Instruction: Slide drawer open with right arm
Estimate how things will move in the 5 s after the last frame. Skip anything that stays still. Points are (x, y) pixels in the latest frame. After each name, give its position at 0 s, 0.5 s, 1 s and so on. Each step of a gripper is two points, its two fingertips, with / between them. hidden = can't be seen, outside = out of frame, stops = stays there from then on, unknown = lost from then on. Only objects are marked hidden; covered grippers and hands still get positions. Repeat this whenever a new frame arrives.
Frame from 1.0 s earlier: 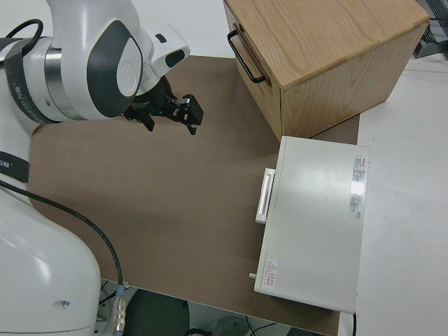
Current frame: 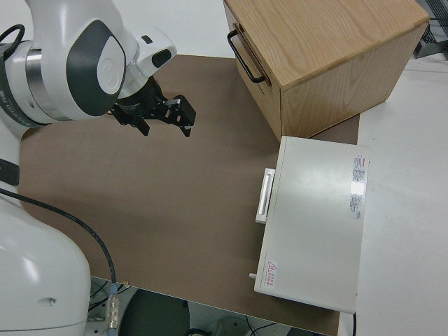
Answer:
wooden drawer with black handle: (251, 55) (251, 55) (251, 55) (251, 55) (251, 55) (251, 55) (251, 55) (251, 55) (251, 55) (250, 55) (246, 65)
black robot gripper: (188, 136)/(146, 135) (171, 124)/(141, 133) (155, 111)/(137, 131) (163, 98)/(156, 120) (171, 86)/(175, 108) (186, 73)/(194, 97) (206, 61)/(214, 86) (225, 51)/(232, 76) (242, 45)/(248, 67) (245, 54)/(247, 58) (231, 60)/(233, 64)

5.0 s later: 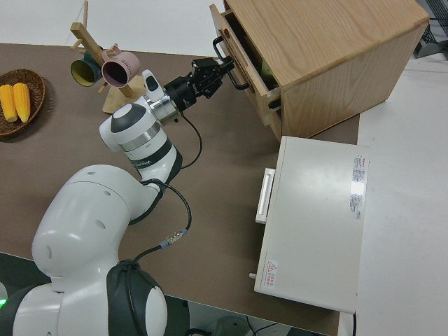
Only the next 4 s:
wooden drawer with black handle: (246, 65) (233, 72) (219, 80) (208, 86) stops
small green packet: (271, 64) (246, 78) (220, 92) (200, 104) (196, 105) stops
black robot gripper: (231, 60)/(233, 64) (205, 74)/(207, 79) (179, 89)/(181, 94) (156, 101)/(158, 107) (147, 101)/(152, 113) (136, 103)/(144, 120) (124, 111)/(131, 130) (123, 123)/(117, 139) (143, 134)/(118, 143)

